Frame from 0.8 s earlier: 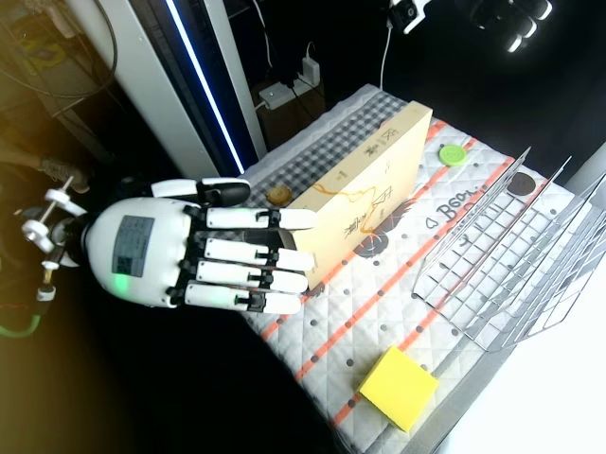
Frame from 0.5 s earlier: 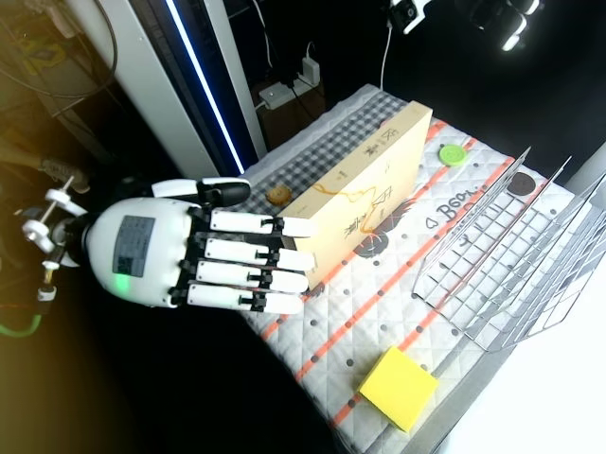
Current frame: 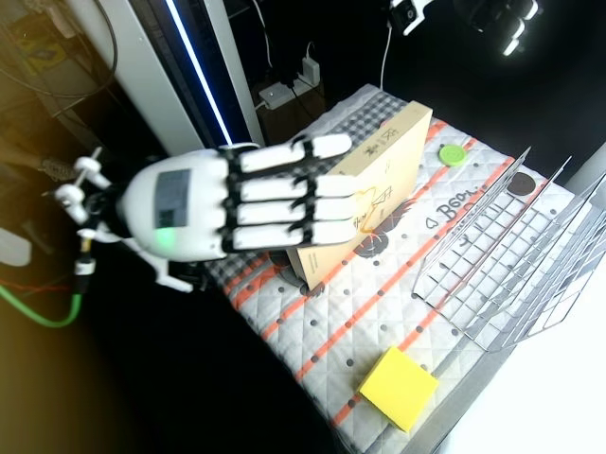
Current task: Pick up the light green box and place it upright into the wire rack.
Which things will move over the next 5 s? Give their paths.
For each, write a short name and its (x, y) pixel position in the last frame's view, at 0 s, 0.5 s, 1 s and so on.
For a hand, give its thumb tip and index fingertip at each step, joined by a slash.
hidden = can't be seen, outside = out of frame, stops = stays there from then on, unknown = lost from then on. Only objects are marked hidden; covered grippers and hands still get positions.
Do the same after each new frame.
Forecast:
pale cream book-like box: (355, 194) (355, 194) (355, 195) (354, 197) (359, 191) (382, 151) (425, 128) (454, 135) (476, 150) (483, 184) (486, 190)
left five-fingered robot hand: (275, 159)/(349, 143) (320, 178)/(401, 155) (324, 184)/(388, 180) (327, 189)/(376, 202) (329, 181)/(372, 196) (343, 141)/(400, 146) (382, 118)/(448, 118) (417, 124)/(485, 127) (446, 141)/(514, 147) (454, 178)/(514, 190) (459, 184)/(518, 199)
right five-fingered robot hand: (476, 28)/(506, 54) (474, 33)/(501, 60) (474, 35)/(499, 61) (475, 36)/(498, 62) (475, 37)/(499, 63) (475, 37)/(501, 63) (475, 36)/(501, 61) (475, 36)/(501, 61) (474, 37)/(499, 61) (472, 36)/(493, 59) (472, 25)/(493, 38)

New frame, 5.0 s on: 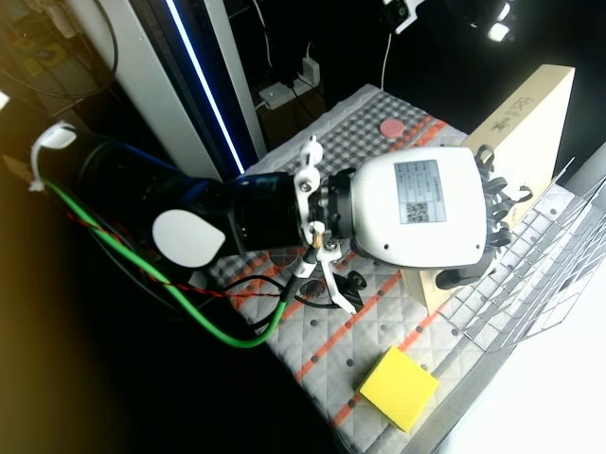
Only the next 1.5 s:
pale cream book-like box: (486, 190) (491, 219) stops
left five-fingered robot hand: (459, 184)/(518, 199) (469, 175)/(591, 167) (406, 154)/(523, 138) (355, 137)/(469, 114)
right five-fingered robot hand: (472, 25)/(493, 38) (473, 26)/(495, 40) (476, 16)/(506, 23) (478, 8)/(514, 9)

